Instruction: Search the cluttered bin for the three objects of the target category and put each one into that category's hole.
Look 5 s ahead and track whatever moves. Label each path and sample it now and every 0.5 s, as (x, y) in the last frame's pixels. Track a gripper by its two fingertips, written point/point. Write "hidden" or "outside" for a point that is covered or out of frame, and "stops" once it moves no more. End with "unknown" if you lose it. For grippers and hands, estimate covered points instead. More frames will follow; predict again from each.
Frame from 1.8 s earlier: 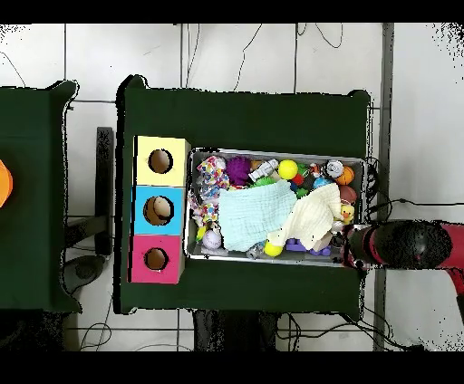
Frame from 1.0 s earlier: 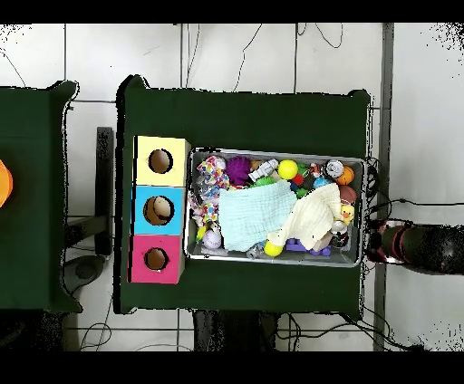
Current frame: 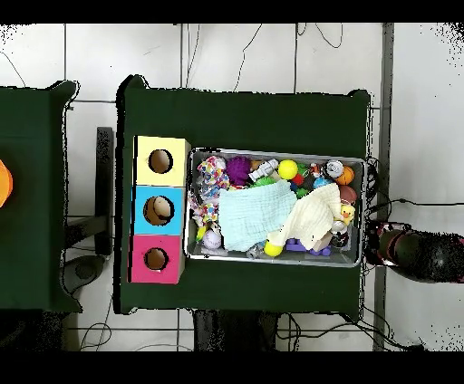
gripper: (371, 247)/(371, 232) (361, 245)/(360, 231) (346, 242)/(345, 228) (336, 243)/(335, 229) (339, 241)/(339, 228) (346, 238)/(347, 225) (347, 237)/(347, 224) (353, 236)/(353, 222) (365, 234)/(366, 220) (368, 233)/(370, 219) (360, 233)/(361, 219)

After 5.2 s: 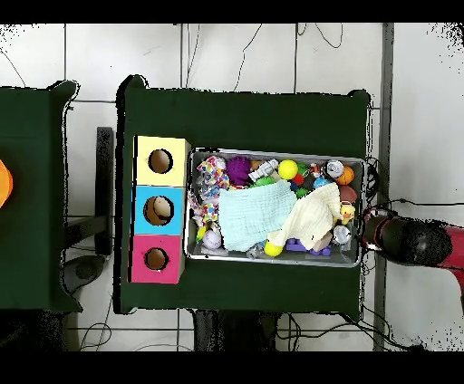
gripper: (356, 232)/(357, 218) (344, 229)/(344, 215) (336, 226)/(336, 212) (339, 221)/(340, 207) (346, 217)/(347, 204) (339, 218)/(340, 205) (333, 219)/(334, 205) (337, 216)/(338, 203) stops

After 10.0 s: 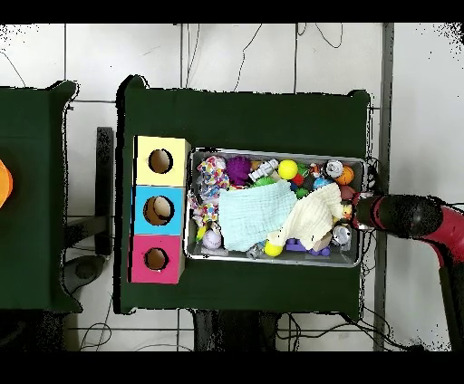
cream cloth: (308, 217) (308, 217) (310, 217) (310, 217) (317, 217) (336, 220) (336, 220) (328, 226) (317, 235) (309, 243) (309, 251)
gripper: (342, 217)/(342, 203) (342, 214)/(342, 205) (345, 208)/(345, 208) (345, 208)/(345, 208) (357, 210)/(357, 210) (388, 214)/(388, 214) (389, 221)/(389, 221) (359, 248)/(359, 248) (328, 268)/(328, 268) (311, 281)/(311, 281) (303, 295)/(303, 295)

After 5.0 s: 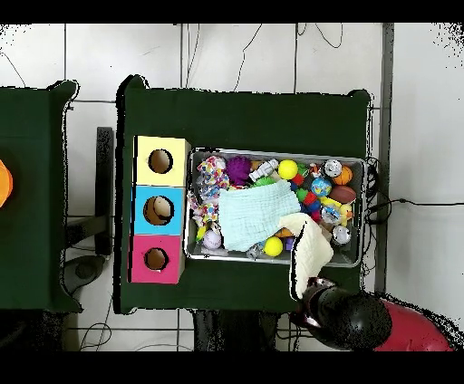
cream cloth: (309, 251) (302, 257) (300, 257) (295, 252) stops
gripper: (303, 295)/(303, 295) (298, 304)/(298, 304) (296, 306)/(298, 300) (292, 311)/(297, 296) (297, 309)/(302, 294) (327, 293)/(332, 279) (338, 276)/(342, 262) (338, 267)/(342, 254) (341, 258)/(344, 245) (343, 255)/(345, 242) (352, 249)/(353, 235)

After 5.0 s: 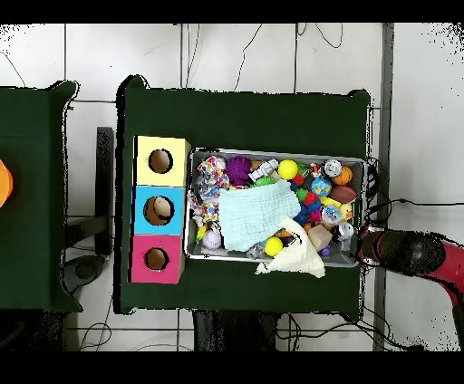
gripper: (352, 249)/(353, 236) (353, 245)/(354, 231) (353, 245)/(354, 231) (352, 242)/(353, 229) (355, 244)/(356, 230) (375, 245)/(377, 230) (375, 240)/(376, 225) (362, 239)/(363, 224) (352, 240)/(353, 226) (337, 241)/(337, 227) (331, 236)/(331, 223)

